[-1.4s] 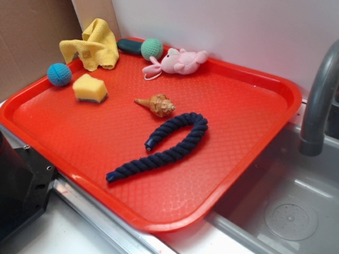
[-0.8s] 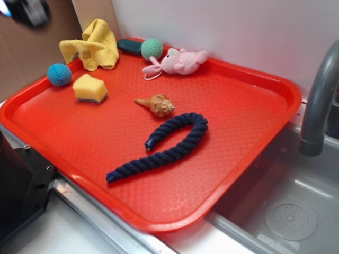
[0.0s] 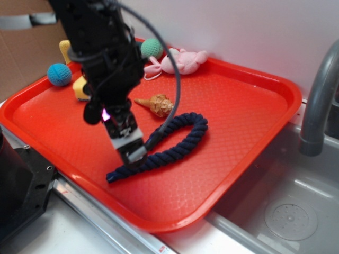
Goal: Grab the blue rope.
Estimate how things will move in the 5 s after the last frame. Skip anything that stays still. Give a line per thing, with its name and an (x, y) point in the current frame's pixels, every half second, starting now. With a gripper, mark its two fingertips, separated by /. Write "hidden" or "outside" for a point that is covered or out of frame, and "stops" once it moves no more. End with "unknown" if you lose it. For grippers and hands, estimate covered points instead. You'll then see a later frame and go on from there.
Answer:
dark blue rope: (167, 145) (167, 145) (167, 145) (170, 145) (177, 144) (162, 148) (143, 143) (128, 125) (135, 147) stops
black robot gripper: (138, 167)/(115, 126) (137, 168)/(114, 126) (147, 177)/(126, 136) (166, 192)/(144, 147) (182, 190)/(160, 149) (156, 180)/(141, 152) (129, 157)/(120, 139) (119, 124)/(110, 109) (145, 157)/(121, 120) (151, 164)/(128, 126) (157, 172)/(136, 133)

